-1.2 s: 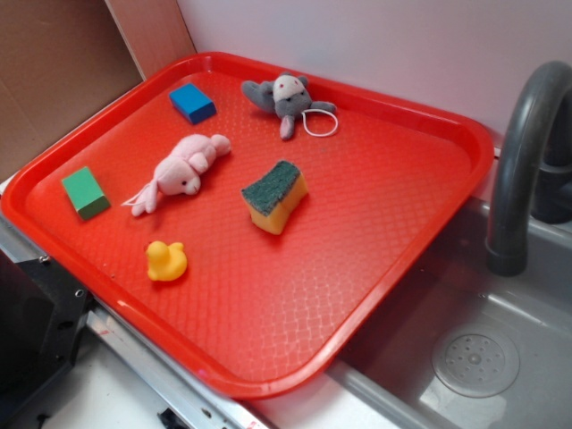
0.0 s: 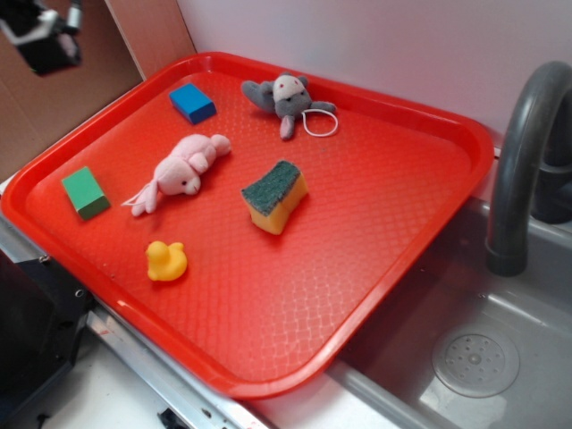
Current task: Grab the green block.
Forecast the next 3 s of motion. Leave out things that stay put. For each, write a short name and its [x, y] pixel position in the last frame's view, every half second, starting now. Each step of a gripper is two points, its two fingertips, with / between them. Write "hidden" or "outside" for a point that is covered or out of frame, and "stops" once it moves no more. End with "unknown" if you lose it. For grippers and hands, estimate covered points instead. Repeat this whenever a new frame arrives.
green block: [86, 193] [86, 193] [86, 193] [86, 193] [81, 194] [67, 158] [71, 103]
robot's right gripper: outside/[64, 67] [46, 139]/[114, 119] [44, 171]/[107, 157] [84, 184]/[136, 175] [86, 179]/[122, 180] [82, 141]/[115, 153] [103, 74]/[133, 92]

